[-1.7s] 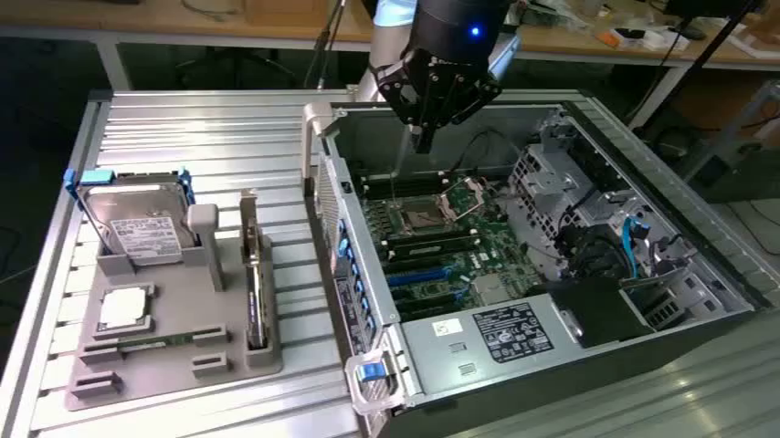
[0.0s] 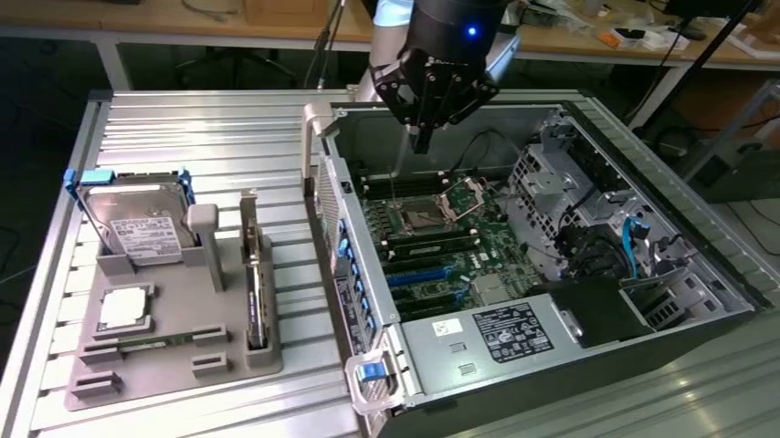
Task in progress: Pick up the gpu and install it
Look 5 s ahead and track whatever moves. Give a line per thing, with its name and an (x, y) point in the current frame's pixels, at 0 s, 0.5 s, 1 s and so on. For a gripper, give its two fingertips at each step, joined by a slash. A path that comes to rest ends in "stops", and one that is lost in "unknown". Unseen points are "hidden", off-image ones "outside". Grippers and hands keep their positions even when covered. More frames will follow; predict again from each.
gripper: (417, 146)/(416, 146) (412, 147)/(412, 147) (407, 147)/(406, 147) (403, 147)/(402, 147) (399, 147)/(398, 147) (395, 148)/(395, 148) (391, 148)/(391, 148) (387, 148)/(387, 148) (382, 148)/(382, 148) (377, 149)/(377, 149) (374, 149)/(373, 149)

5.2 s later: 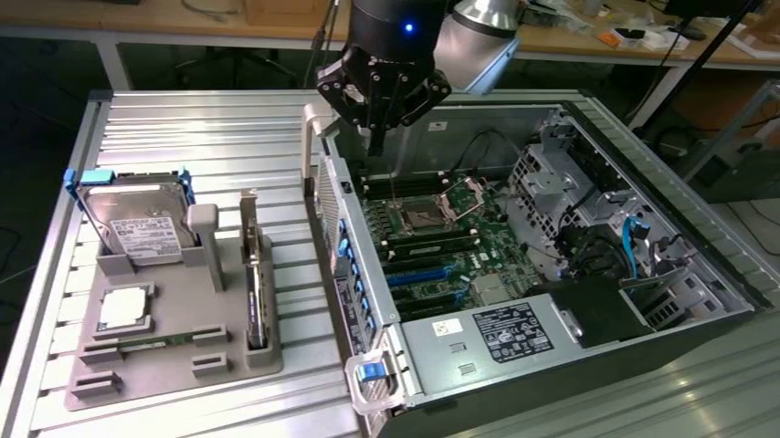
gripper: (372, 149)/(371, 149) (368, 149)/(368, 149) (365, 150)/(364, 150) (361, 150)/(361, 150) (358, 150)/(358, 150) (355, 150)/(355, 150) (351, 150)/(351, 150) (348, 151)/(347, 151) (344, 151)/(343, 151) (340, 151)/(340, 151) (337, 151)/(336, 151)

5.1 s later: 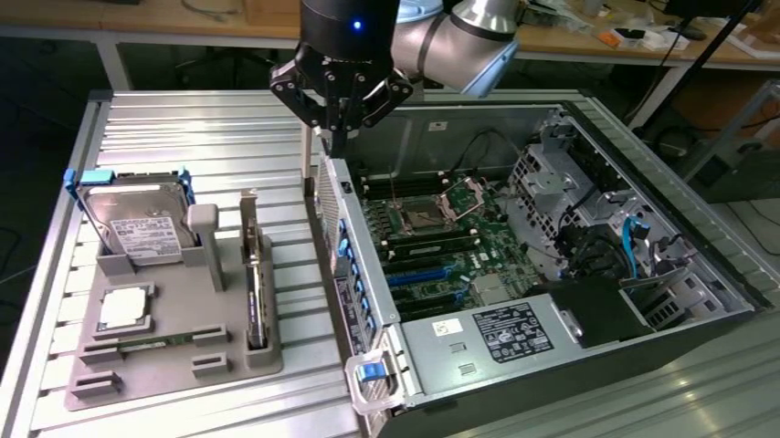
gripper: (336, 151)/(336, 151) (332, 152)/(332, 152) (326, 152)/(326, 152) (320, 153)/(319, 153) (313, 153)/(312, 153) (308, 153)/(307, 153) (303, 154)/(302, 154) (297, 154)/(296, 154) (291, 155)/(291, 155) (285, 156)/(284, 156) (276, 156)/(276, 157)

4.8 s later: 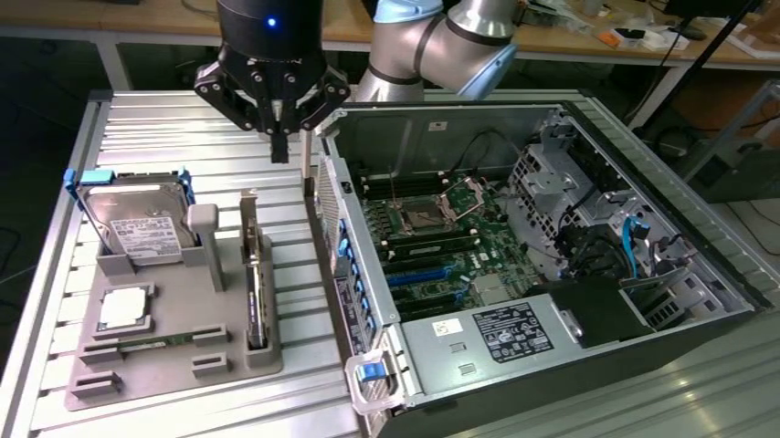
gripper: (279, 156)/(279, 156) (272, 157)/(272, 157) (265, 158)/(264, 158) (256, 160)/(256, 160) (247, 163)/(247, 163) (241, 165)/(240, 165) (239, 165)/(238, 165) (239, 165)/(238, 165) (239, 165)/(238, 165) (249, 165)/(228, 165) (259, 163)/(218, 164)

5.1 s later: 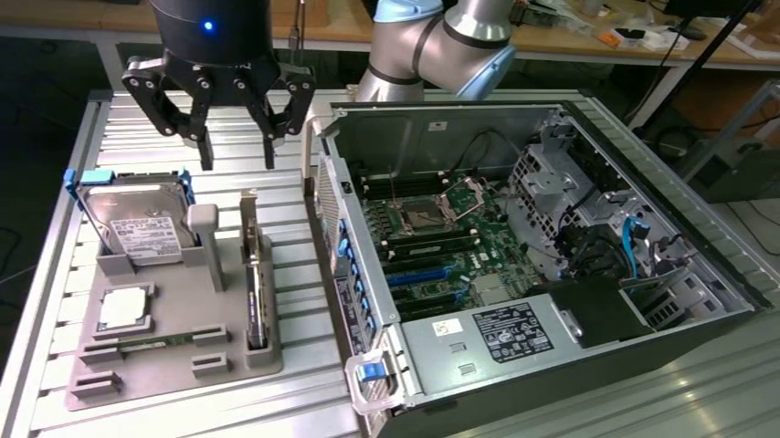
gripper: (262, 163)/(214, 164) (266, 162)/(211, 163) (266, 164)/(211, 165) (266, 168)/(211, 170) (267, 173)/(212, 175) (268, 180)/(213, 182) (269, 188)/(214, 191) (271, 197)/(216, 200) (272, 204)/(218, 207) (274, 210)/(220, 213) (277, 219)/(223, 222)

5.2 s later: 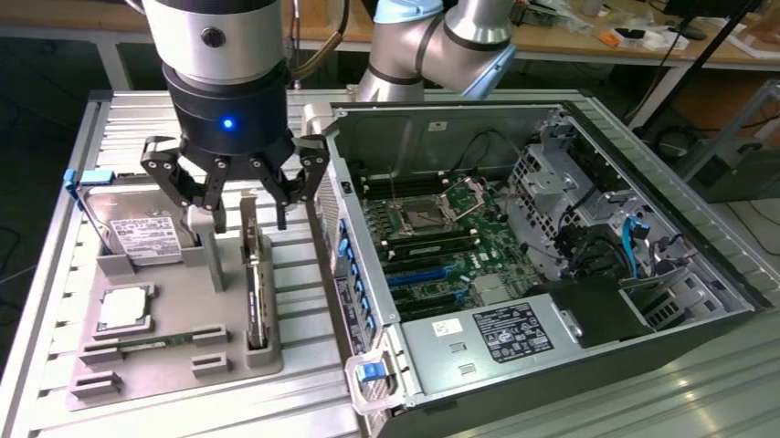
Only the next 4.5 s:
gripper: (277, 221)/(223, 225) (279, 225)/(225, 229) (281, 230)/(227, 234) (281, 235)/(228, 238) (282, 237)/(228, 241) stops

